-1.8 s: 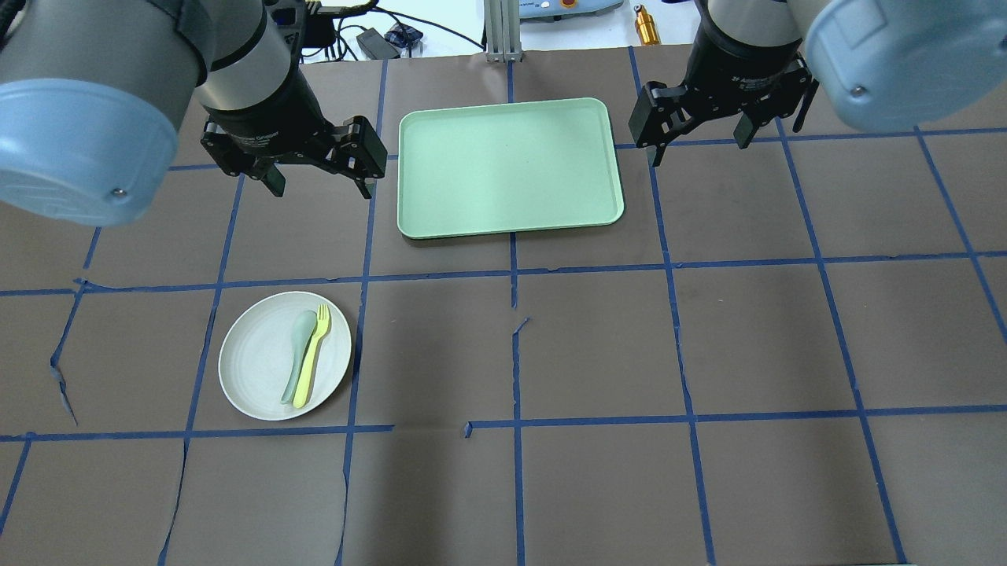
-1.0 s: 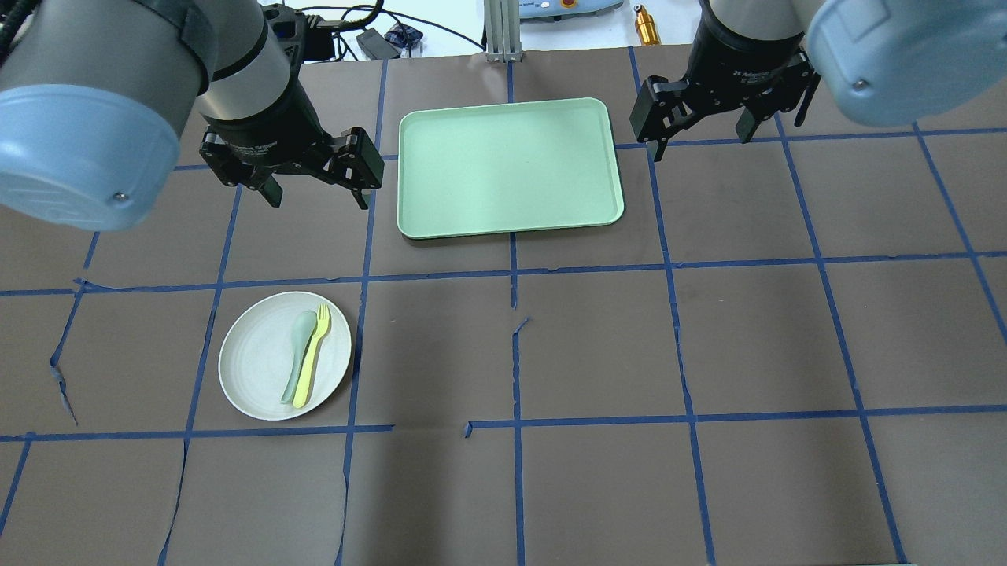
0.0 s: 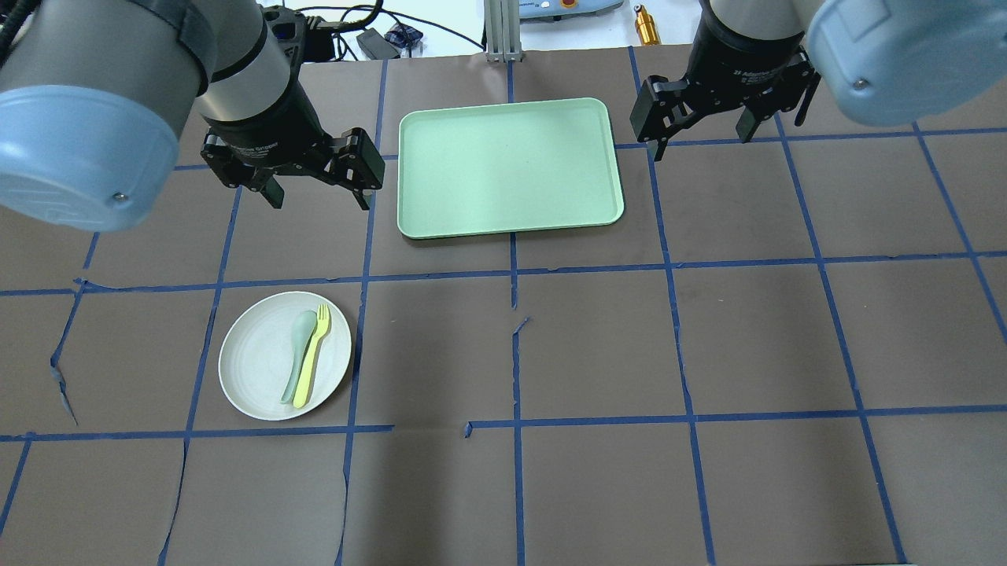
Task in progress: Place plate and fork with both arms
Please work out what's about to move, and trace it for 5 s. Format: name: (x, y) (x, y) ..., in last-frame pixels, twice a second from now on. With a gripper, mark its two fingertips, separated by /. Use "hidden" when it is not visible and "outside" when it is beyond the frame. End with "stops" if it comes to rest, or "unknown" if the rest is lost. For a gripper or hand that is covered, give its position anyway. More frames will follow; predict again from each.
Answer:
white round plate: (285, 355) (285, 355) (285, 355) (285, 355) (285, 355) (286, 349) (288, 342) (306, 307) (358, 214) (410, 168) (461, 146)
yellow plastic fork: (312, 355) (312, 355) (312, 355) (312, 355) (312, 355) (313, 350) (314, 344) (330, 310) (379, 218) (428, 171) (477, 149)
pale green spoon: (299, 354) (299, 354) (299, 354) (299, 354) (299, 354) (299, 349) (299, 342) (315, 310) (364, 221) (413, 176) (463, 155)
robot's left gripper: (284, 201)/(365, 201) (283, 202)/(363, 202) (221, 245)/(292, 244) (188, 318)/(245, 318) (200, 356)/(248, 355) (222, 363)/(238, 362) (228, 358)/(232, 358) (232, 315)/(234, 314) (282, 226)/(284, 225) (379, 156)/(381, 155) (440, 137)/(442, 136)

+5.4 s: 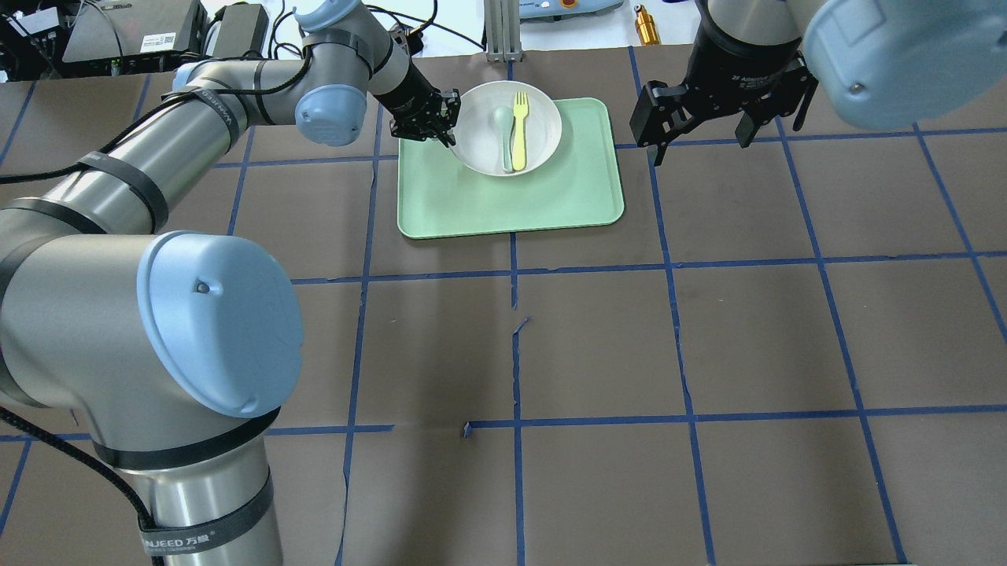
white round plate: (505, 127) (507, 152) stops
yellow plastic fork: (519, 131) (521, 155) stops
pale green spoon: (505, 137) (506, 161) stops
robot's left gripper: (450, 149)/(452, 148) (450, 167)/(454, 166) (405, 150)/(440, 140) (325, 143)/(390, 129) (291, 179)/(368, 167) (287, 197)/(366, 185) (287, 199)/(366, 187) (286, 202)/(365, 190) stops
robot's right gripper: (657, 158)/(737, 142) (657, 158)/(737, 142) (657, 158)/(737, 142) (657, 158)/(737, 142) (657, 160)/(736, 144) (628, 124)/(702, 109) (562, 112)/(624, 104) (519, 115)/(573, 113) (505, 133)/(548, 130) (511, 152)/(539, 150) (513, 161)/(541, 159)

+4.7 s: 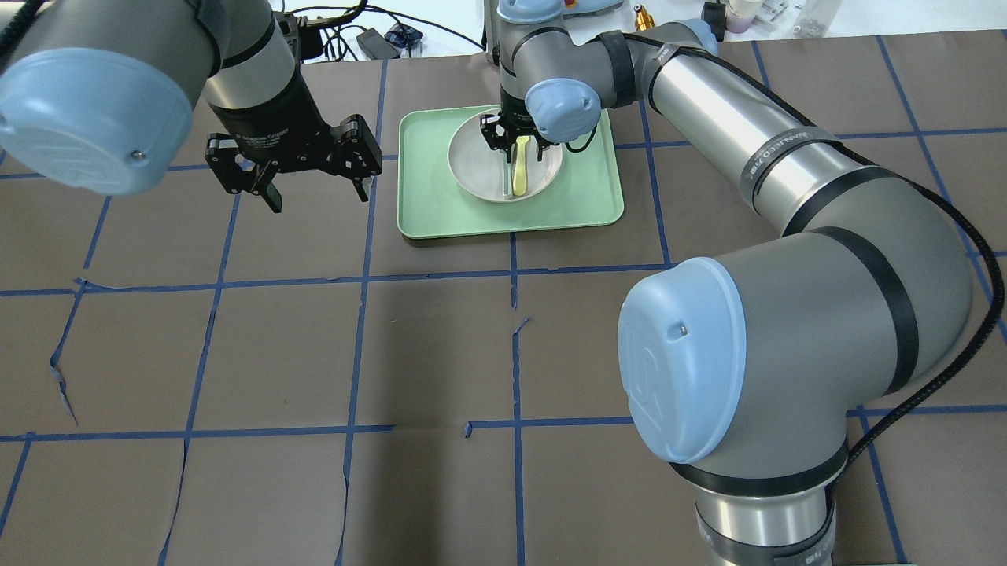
yellow plastic fork: (521, 157) (521, 157) (521, 157) (521, 157) (524, 156) (540, 153) (566, 149) (591, 145) (585, 152) stops
robot's right gripper: (512, 158)/(540, 156) (515, 165)/(541, 163) (516, 170)/(543, 168) (512, 173)/(538, 171) (520, 177)/(540, 175) (523, 164)/(536, 163) (559, 148)/(571, 146) (586, 164)/(598, 162) (579, 171)/(617, 165) (637, 161)/(697, 151) (686, 158)/(760, 149)

